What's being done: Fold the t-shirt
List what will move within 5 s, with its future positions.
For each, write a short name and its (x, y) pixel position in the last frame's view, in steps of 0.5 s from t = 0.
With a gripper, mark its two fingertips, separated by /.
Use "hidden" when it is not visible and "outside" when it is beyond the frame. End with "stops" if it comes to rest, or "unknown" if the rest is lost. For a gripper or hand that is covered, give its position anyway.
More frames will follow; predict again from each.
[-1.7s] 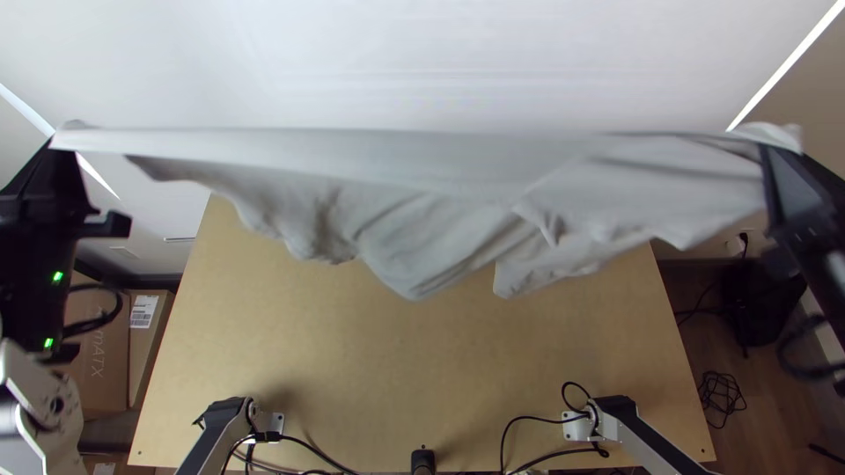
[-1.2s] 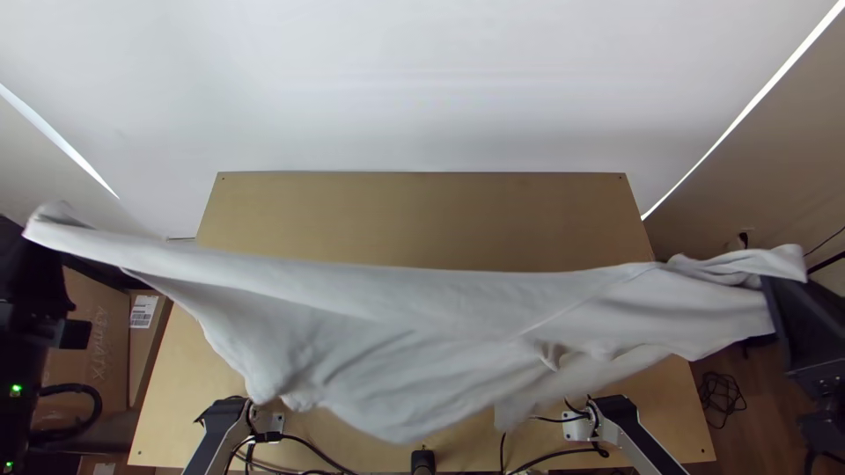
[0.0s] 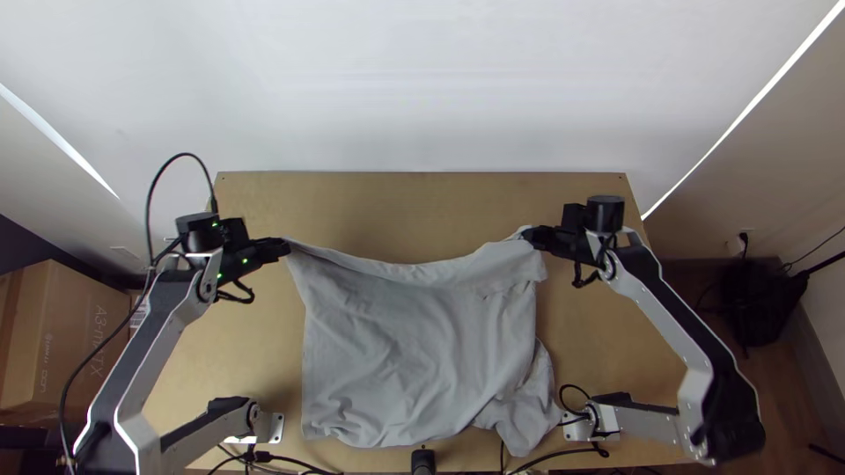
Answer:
grey t-shirt: (422, 343) (425, 316) (428, 289) stops
robot's left gripper: (289, 244)/(289, 244) (290, 215)/(314, 209) (287, 188)/(315, 180) (255, 170)/(285, 159) (227, 175)/(262, 163) (231, 195)/(266, 186) (231, 201)/(267, 192) (231, 202)/(267, 193) (233, 211)/(269, 203) (261, 293)/(297, 303) (277, 352)/(307, 375)
robot's right gripper: (508, 227)/(535, 233) (503, 193)/(529, 203) (504, 162)/(530, 172) (534, 155)/(565, 170) (589, 234)/(619, 252) (561, 285)/(586, 301) (553, 288)/(577, 301) (540, 292)/(565, 304) (528, 298)/(553, 308) stops

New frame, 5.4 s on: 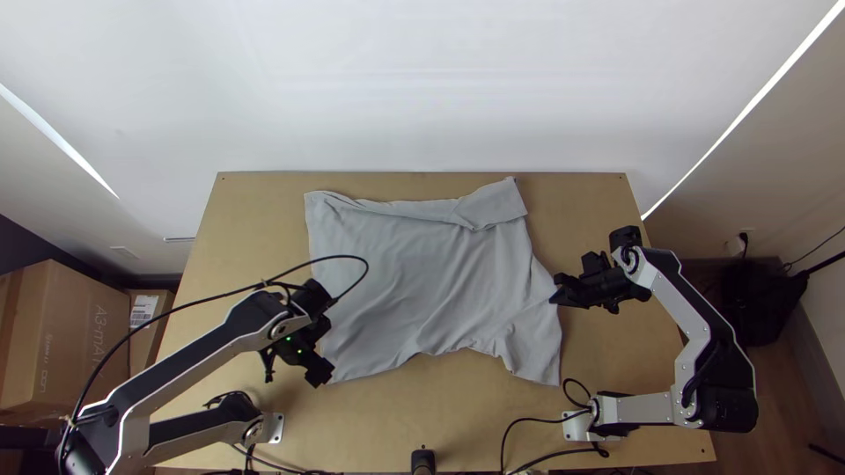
grey t-shirt: (432, 284) (433, 283) (434, 281) (437, 273) (434, 247) (422, 205) (422, 156) (422, 150) (427, 278) (429, 361) (429, 366)
robot's left gripper: (299, 358)/(325, 383) (309, 366)/(333, 394) (314, 372)/(337, 401) (310, 336)/(339, 353) (278, 264)/(313, 266) (232, 169)/(273, 167) (161, 91)/(207, 82) outside/(54, 74) (38, 164)/(100, 168) (245, 286)/(282, 290) (273, 264)/(304, 264)
robot's right gripper: (536, 295)/(562, 306) (537, 294)/(563, 306) (538, 294)/(564, 306) (558, 291)/(584, 305) (557, 283)/(586, 287) (571, 184)/(609, 181) (611, 66)/(658, 69) (781, 89)/(831, 91) (791, 163)/(836, 159) (554, 260)/(590, 264) (518, 256)/(550, 262)

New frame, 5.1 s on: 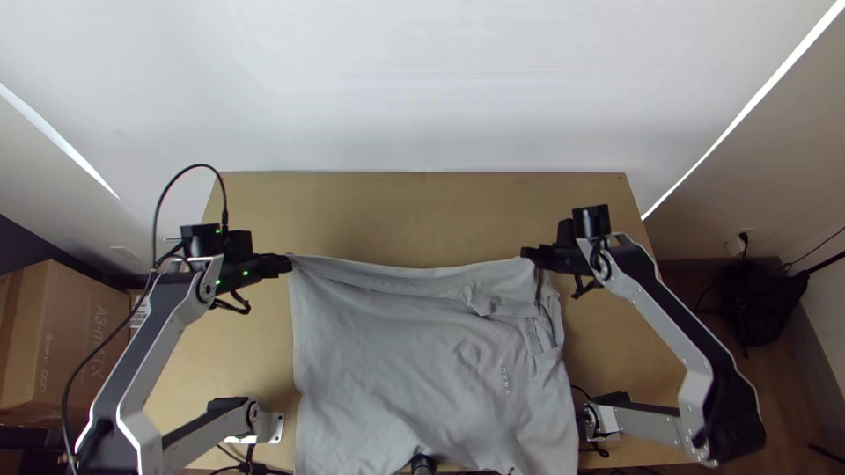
grey t-shirt: (429, 367) (424, 334) (420, 293) (420, 288) (420, 293) stops
robot's left gripper: (277, 263)/(307, 261) (279, 236)/(307, 231) (281, 200)/(307, 193) (284, 194)/(309, 185) (283, 213)/(309, 204) (286, 248)/(311, 240) (281, 258)/(306, 249) (250, 250)/(278, 242) (247, 256)/(277, 249) (247, 259)/(278, 253) (265, 326)/(295, 329)
robot's right gripper: (514, 252)/(546, 258) (512, 215)/(542, 221) (510, 183)/(539, 189) (509, 178)/(537, 186) (515, 191)/(546, 200) (512, 225)/(543, 232) (517, 242)/(549, 249) (540, 274)/(576, 284) (533, 328)/(566, 338) (525, 329)/(557, 337) (522, 332)/(553, 338)

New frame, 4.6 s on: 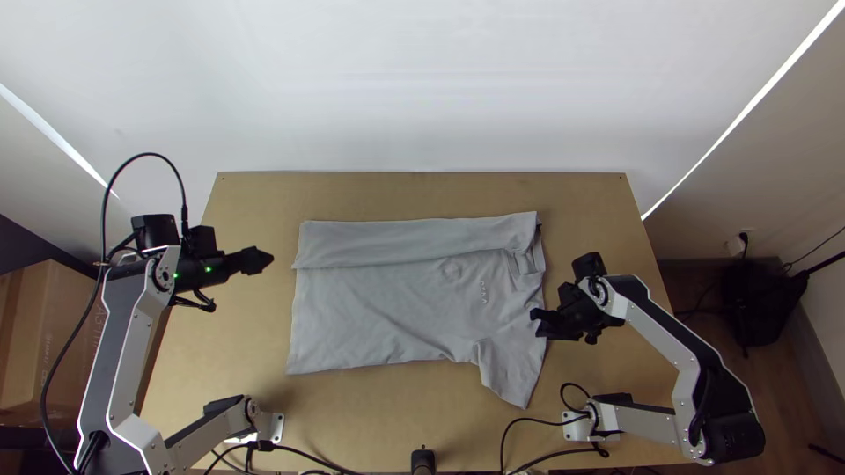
grey t-shirt: (420, 296) (420, 296) (420, 296) (420, 296) (421, 296) (423, 293) (425, 289) (425, 282) (424, 267) (421, 259) (420, 253)
robot's left gripper: (249, 265)/(279, 258) (265, 345)/(295, 352) (269, 365)/(299, 374) (278, 370)/(306, 385) (284, 373)/(311, 390) (285, 367)/(312, 383) (273, 346)/(302, 359) (269, 340)/(298, 352) (262, 299)/(292, 308) (261, 255)/(293, 262) (269, 228)/(299, 232)
robot's right gripper: (523, 331)/(554, 338) (522, 332)/(553, 338) (522, 332)/(553, 338) (523, 331)/(554, 337) (523, 333)/(554, 338) (526, 329)/(557, 335) (553, 314)/(553, 314) (557, 309)/(557, 309) (555, 285)/(555, 285) (543, 264)/(543, 264) (520, 234)/(546, 235)

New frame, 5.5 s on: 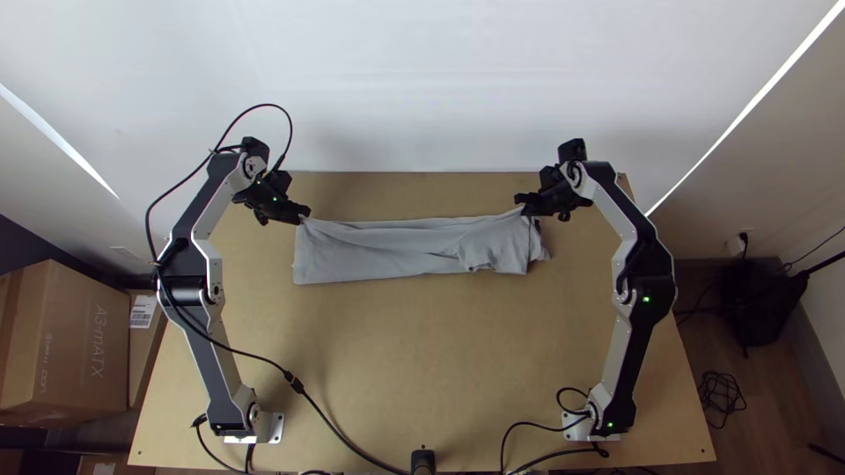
grey t-shirt: (420, 247) (420, 245) (420, 245) (421, 245) (422, 244) (421, 244) (387, 246) (364, 246) (387, 243) (399, 244) (406, 245)
robot's left gripper: (287, 223)/(315, 227) (288, 231)/(313, 229) (272, 244)/(291, 235) (284, 260)/(302, 252) (310, 257)/(331, 250) (308, 251)/(332, 246) (231, 262)/(255, 250) (275, 221)/(302, 217) (344, 206)/(373, 206) (387, 210)/(416, 213) (424, 224)/(453, 230)
robot's right gripper: (509, 210)/(533, 213) (516, 207)/(544, 211) (531, 182)/(554, 196) (527, 189)/(544, 211) (529, 188)/(546, 210) (530, 190)/(547, 213) (529, 194)/(546, 217) (528, 204)/(545, 226) (542, 200)/(558, 223) (542, 204)/(559, 227) (533, 214)/(553, 235)

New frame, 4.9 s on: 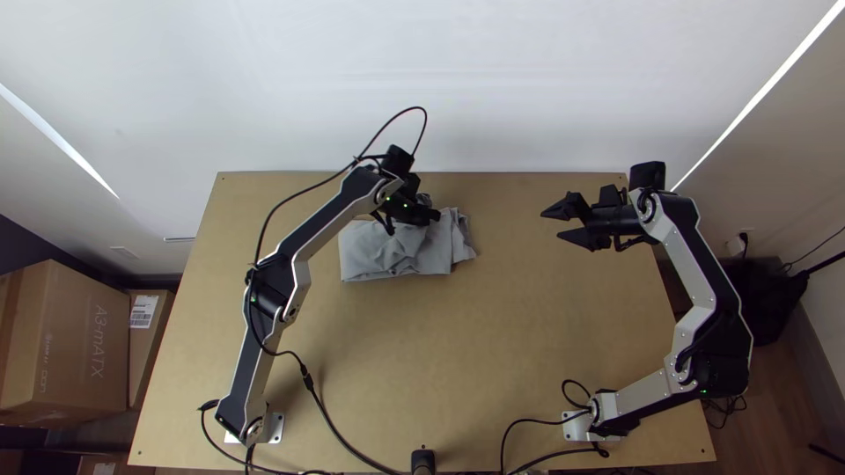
grey t-shirt: (405, 245) (407, 243) (407, 243) (410, 242) (413, 241) (417, 240) (513, 221) (565, 217) (589, 223) stops
robot's left gripper: (417, 224)/(446, 230) (429, 198)/(459, 202) (342, 149)/(377, 149) (276, 154)/(314, 149) (263, 157)/(303, 152) (262, 165)/(301, 159) (264, 167)/(303, 162) (267, 173)/(305, 168) (270, 176)/(307, 172) (251, 177)/(287, 169) (237, 184)/(271, 175)
robot's right gripper: (538, 211)/(556, 233) (506, 226)/(529, 242) (468, 223)/(492, 232) (452, 222)/(475, 229) (426, 234)/(450, 237) (445, 230)/(466, 237) (543, 214)/(562, 231) (615, 233)/(630, 258) (631, 223)/(656, 244) (620, 235)/(651, 253) (642, 251)/(679, 270)

